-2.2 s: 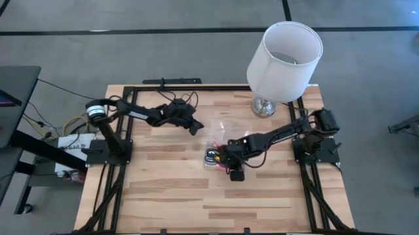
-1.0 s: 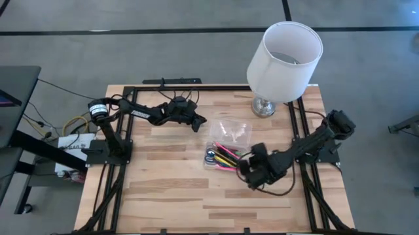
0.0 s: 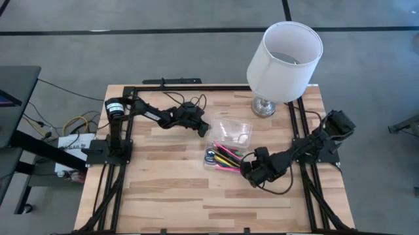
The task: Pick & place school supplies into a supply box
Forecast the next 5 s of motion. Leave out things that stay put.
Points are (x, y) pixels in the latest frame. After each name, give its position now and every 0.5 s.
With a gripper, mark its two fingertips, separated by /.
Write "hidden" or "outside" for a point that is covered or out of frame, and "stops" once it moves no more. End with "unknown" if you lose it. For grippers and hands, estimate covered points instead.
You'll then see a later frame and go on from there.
clear plastic supply box: (227, 146) (228, 146) (227, 143) (226, 145) (225, 149) (225, 157) stops
blue-handled scissors: (217, 159) (217, 159) (215, 156) (217, 158) (221, 164) (225, 171) (230, 174) (233, 175) stops
pink pen: (227, 151) (228, 151) (225, 149) (226, 149) (228, 153) (231, 157) (230, 159) stops
yellow pen: (226, 163) (227, 163) (225, 160) (227, 160) (232, 163) (236, 167) (238, 168) stops
pink pen: (230, 169) (230, 170) (229, 166) (232, 166) (237, 168) (244, 169) (246, 169) stops
robot's left gripper: (211, 127)/(212, 128) (215, 127)/(216, 128) (213, 132)/(214, 134) (210, 138)/(211, 140) (204, 148)/(204, 150) (200, 158)/(200, 161) (197, 167)/(197, 170) (194, 170)/(194, 173) (186, 155)/(187, 158) (193, 143)/(194, 146) (202, 147)/(202, 149)
robot's right gripper: (254, 166)/(256, 166) (249, 159)/(251, 158) (246, 149)/(247, 148) (247, 146)/(249, 145) (248, 144)/(250, 143) (243, 139)/(245, 138) (235, 135)/(236, 134) (226, 129)/(227, 127) (223, 127)/(224, 126) (236, 139)/(238, 137) (259, 174)/(260, 172)

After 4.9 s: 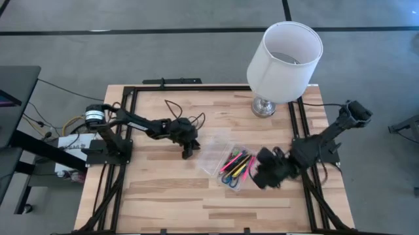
clear plastic supply box: (226, 160) (225, 159) (224, 158) (224, 156) (222, 155) (219, 155) stops
blue-handled scissors: (234, 176) (233, 175) (231, 174) (228, 172) (222, 168) (219, 166) (216, 166) stops
pink pen: (231, 162) (231, 162) (229, 160) (225, 158) (217, 156) (212, 155) stops
yellow pen: (240, 169) (240, 168) (238, 167) (234, 165) (226, 159) (222, 156) (221, 157) (220, 158) (221, 159) (220, 158) (219, 156)
pink pen: (248, 168) (248, 167) (246, 166) (241, 163) (232, 157) (228, 155) (227, 157) (227, 159) (228, 160) (228, 158) (227, 155)
robot's left gripper: (200, 145)/(200, 148) (208, 146)/(208, 148) (208, 152)/(207, 154) (209, 152)/(209, 154) (212, 154)/(211, 156) (212, 151)/(212, 153) (211, 149)/(210, 151) (211, 153)/(211, 155) (212, 155)/(212, 157) (212, 153)/(212, 154) (213, 151)/(214, 152)
robot's right gripper: (255, 167)/(257, 165) (255, 181)/(256, 179) (247, 172)/(248, 170) (243, 166)/(244, 164) (233, 159)/(234, 157) (230, 156)/(231, 154) (228, 164)/(229, 162) (229, 160)/(230, 158) (232, 156)/(233, 154) (231, 150)/(232, 149) (227, 154)/(228, 152)

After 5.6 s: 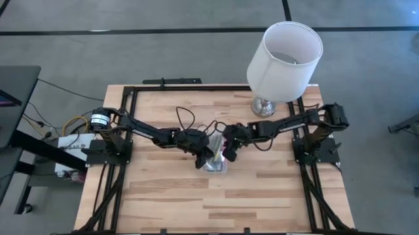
robot's left gripper: (214, 155)/(214, 157) (211, 154)/(212, 156) (211, 154)/(212, 156) (211, 154)/(211, 155) (212, 155)/(212, 155) (212, 141)/(212, 142) (176, 107)/(176, 107) (160, 114)/(160, 114) (152, 118)/(152, 119) (152, 123)/(152, 123) (159, 130)/(159, 130)
robot's right gripper: (225, 145)/(226, 143) (225, 146)/(226, 144) (230, 150)/(231, 148) (227, 153)/(227, 151) (233, 151)/(234, 149) (234, 142)/(235, 139) (253, 127)/(253, 124) (270, 125)/(270, 122) (275, 131)/(275, 128) (272, 136)/(271, 133) (268, 138)/(267, 136)

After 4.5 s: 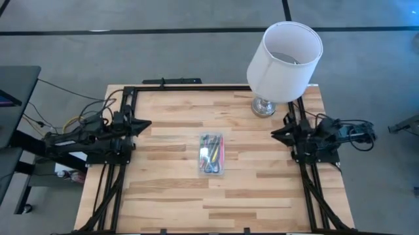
robot's left gripper: (152, 123)/(152, 123) (159, 130)/(159, 130) (161, 131)/(161, 131) (164, 134)/(164, 134) stops
robot's right gripper: (272, 136)/(271, 133) (268, 138)/(267, 136) (267, 139)/(266, 136) (264, 141)/(263, 139) stops

